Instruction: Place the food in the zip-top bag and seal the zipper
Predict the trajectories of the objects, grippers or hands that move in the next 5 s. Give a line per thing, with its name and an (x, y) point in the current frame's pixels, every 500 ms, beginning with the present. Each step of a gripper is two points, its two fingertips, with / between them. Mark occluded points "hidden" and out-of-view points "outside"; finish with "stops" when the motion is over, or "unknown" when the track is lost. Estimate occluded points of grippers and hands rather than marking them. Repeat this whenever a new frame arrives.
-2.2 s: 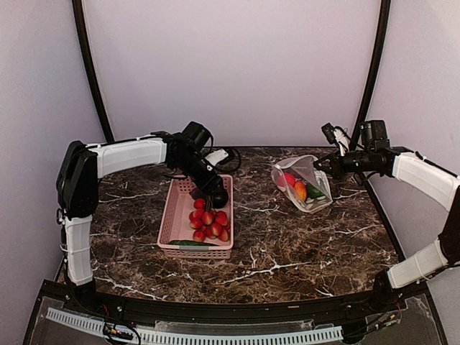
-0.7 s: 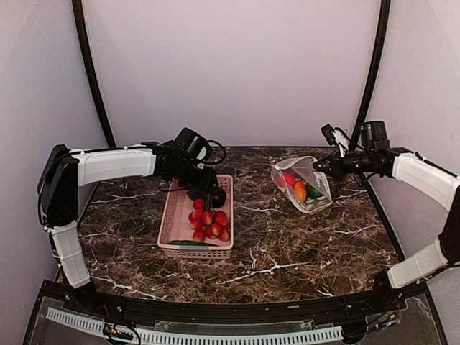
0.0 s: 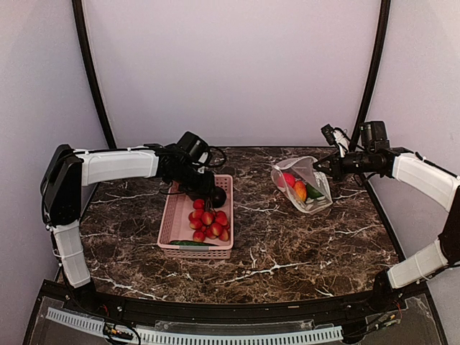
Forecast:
bunch of red fruit: (209, 221) (209, 221) (206, 205) (227, 178) (264, 170) (299, 176) (305, 177) (299, 182) (293, 189) (293, 190) (298, 188)
orange-yellow mango: (300, 190) (300, 190) (301, 195) (293, 202) (287, 206) (287, 207) (286, 208) hidden hidden (301, 206) (308, 205)
green pepper: (313, 191) (313, 191) (315, 193) (309, 199) (304, 204) (304, 204) (304, 204) hidden (310, 207) (315, 211) (321, 209)
robot's left gripper: (205, 192)/(216, 193) (208, 198)/(214, 199) (209, 188)/(212, 189) (214, 144)/(216, 144) (266, 126)/(268, 127) (296, 153)/(298, 155) (300, 160)/(301, 163) (296, 172)/(297, 174) (290, 172)/(291, 175) (281, 151)/(296, 165) (272, 169)/(283, 170)
robot's right gripper: (314, 166)/(315, 165) (314, 166)/(315, 165) (315, 160)/(315, 160) (312, 147)/(313, 147) (305, 155)/(305, 155) (305, 157)/(305, 157) (305, 157)/(305, 157) (307, 157)/(307, 157) (309, 155)/(309, 155) (314, 148)/(314, 148) (311, 146)/(312, 146)

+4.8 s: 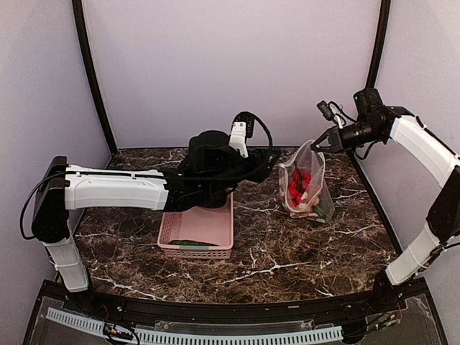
clear zip-top bag with white dots: (305, 185) (303, 183) (304, 183) (308, 177) (312, 178) (314, 179) (311, 182) stops
bunch of red fruit: (298, 188) (296, 189) (297, 188) (301, 188) (305, 187) (312, 184) (309, 187) stops
green cucumber: (193, 244) (193, 244) (193, 244) (193, 244) (193, 244) (193, 244) (193, 244) (193, 245) (194, 245) (195, 241) (197, 232)
orange-yellow mango: (308, 205) hidden hidden (294, 203) (302, 206) hidden hidden hidden hidden hidden hidden
green pepper: (322, 209) (320, 208) (318, 208) (310, 206) (319, 206) hidden hidden hidden hidden hidden hidden
robot's left gripper: (269, 154)/(280, 155) (280, 194)/(289, 193) (291, 192)/(292, 192) (300, 173)/(301, 173) (287, 171)/(297, 170) (247, 187)/(257, 194) (208, 217)/(213, 230) (197, 234)/(200, 246) (193, 238)/(195, 250) (191, 236)/(194, 246) (193, 230)/(197, 239)
robot's right gripper: (312, 148)/(312, 148) (309, 149)/(309, 149) (308, 149)/(308, 149) (328, 140)/(329, 140) (324, 139)/(324, 139) (319, 151)/(319, 151) (319, 150)/(319, 150) (318, 154)/(318, 154) stops

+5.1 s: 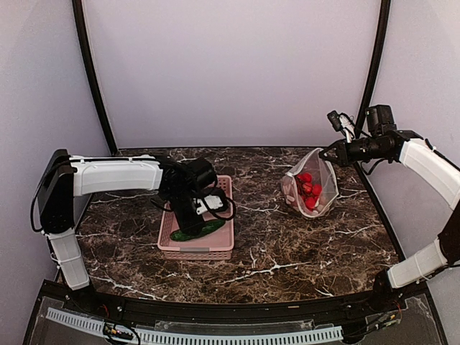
clear zip-top bag with white dots: (310, 185) (310, 185) (308, 182) (301, 180) (298, 186) (294, 185) (290, 188) (290, 188) (290, 188) (296, 158) (293, 185)
bunch of red fruit: (307, 190) (307, 190) (305, 189) (297, 190) (295, 196) (290, 197) (285, 199) (285, 199) (286, 197) (291, 170) (288, 178)
green cucumber: (198, 230) (201, 198) (224, 175) (249, 166) (281, 184) (289, 172) (291, 160) (290, 172) (294, 155) (289, 185) (286, 206)
robot's left gripper: (193, 225)/(197, 234) (196, 192)/(201, 200) (216, 179)/(221, 186) (244, 172)/(248, 179) (274, 188)/(278, 195) (282, 175)/(288, 181) (285, 165)/(292, 172) (285, 173)/(294, 180) (288, 161)/(296, 167) (282, 191)/(289, 195) (282, 211)/(289, 213)
robot's right gripper: (320, 155)/(320, 155) (321, 155)/(321, 155) (320, 147)/(320, 147) (310, 138)/(310, 138) (296, 155)/(297, 155) (292, 152)/(292, 152) (291, 153)/(292, 153) (291, 153)/(291, 153) (293, 151)/(293, 151) (302, 122)/(303, 122) (293, 163)/(293, 163)

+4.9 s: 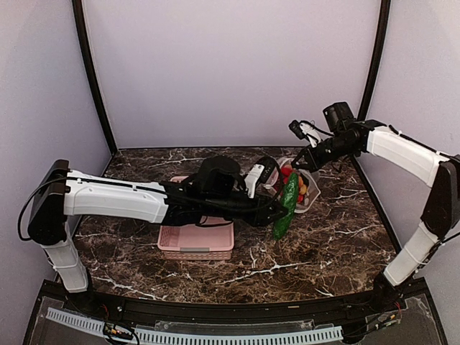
clear zip-top bag with white dots: (293, 185) (294, 185) (288, 189) (279, 188) (278, 186) (283, 191) (285, 193) (285, 193) (285, 194) (286, 193) (289, 192)
bunch of red fruit: (288, 177) (283, 185) (281, 196) (274, 201) (272, 202) (274, 202) (275, 201) (275, 199) (275, 198) (275, 202) (276, 207)
green cucumber: (285, 206) (290, 212) (283, 199) (280, 188) (278, 184) (276, 187) (276, 190) (277, 190) (277, 191) (281, 192) (293, 195)
orange-yellow mango: (300, 185) hidden hidden hidden hidden (290, 202) (291, 203) (291, 205) (291, 206) (292, 206) hidden
robot's left gripper: (280, 209)/(287, 212) (283, 216)/(291, 215) (281, 205)/(286, 200) (273, 189)/(277, 182) (268, 184)/(272, 177) (268, 192)/(283, 179) (276, 175)/(293, 170) (249, 190)/(266, 190) (253, 200)/(263, 198) (265, 192)/(266, 191) (279, 183)/(281, 182)
robot's right gripper: (292, 165)/(293, 165) (291, 159)/(291, 159) (284, 167)/(284, 167) (283, 171)/(283, 171) (279, 167)/(279, 167) (285, 161)/(285, 160) (291, 159)/(291, 159) (293, 162)/(293, 162) (292, 164)/(292, 164) (300, 159)/(300, 159) (307, 156)/(308, 156)

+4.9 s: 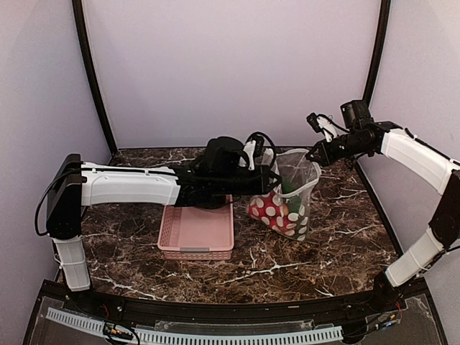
clear zip-top bag with white dots: (285, 193) (299, 187) stops
bunch of red fruit: (272, 211) (289, 197) (297, 194) stops
green cucumber: (290, 198) (299, 188) (302, 188) (301, 191) stops
dark purple eggplant: (206, 198) (206, 198) (206, 198) (206, 198) (206, 198) (206, 198) (206, 198) (205, 201) (203, 203) (202, 201) (215, 192)
green pepper: (298, 224) (316, 206) hidden hidden hidden hidden hidden hidden hidden hidden hidden
robot's left gripper: (279, 180)/(280, 179) (274, 187)/(284, 186) (247, 185)/(266, 191) (177, 164)/(205, 172) (157, 143)/(187, 151) (198, 186)/(210, 200) (205, 185)/(215, 202) (206, 191)/(214, 207) (198, 195)/(210, 213) (196, 200)/(206, 213) (199, 184)/(211, 196)

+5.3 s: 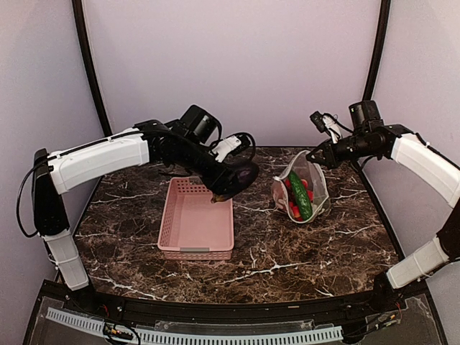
clear zip-top bag with white dots: (300, 188) (299, 187) (296, 188) (298, 189) (305, 191) (304, 189) (293, 192) (292, 193) (298, 193) stops
bunch of red fruit: (298, 197) (296, 199) (293, 202) (293, 204) (295, 206) (290, 204) (286, 210) (288, 211) (293, 211) stops
green cucumber: (300, 195) (299, 197) (298, 201) (297, 201) (296, 201) hidden (280, 203) (282, 202) (286, 201) stops
dark purple eggplant: (236, 181) (280, 176) (299, 170) (296, 182) (295, 191) (299, 188) (292, 188) (291, 190) (295, 193) stops
green pepper: hidden hidden hidden hidden (326, 205) (325, 199) (313, 209) (311, 212) (318, 210) stops
robot's left gripper: (228, 176)/(240, 189) (271, 176)/(282, 185) (291, 178)/(306, 179) (283, 184)/(299, 184) (289, 196)/(303, 195) (295, 190)/(308, 185) (282, 188)/(303, 182) (269, 169)/(296, 166) (261, 189)/(277, 193) (265, 208)/(275, 211) (271, 203)/(273, 204)
robot's right gripper: (307, 157)/(307, 157) (306, 154)/(306, 154) (306, 153)/(306, 153) (306, 152)/(306, 152) (302, 156)/(302, 155) (298, 160)/(298, 159) (301, 160)/(301, 160) (302, 159)/(302, 159) (302, 160)/(302, 160) (302, 160)/(302, 160) (306, 159)/(306, 159)

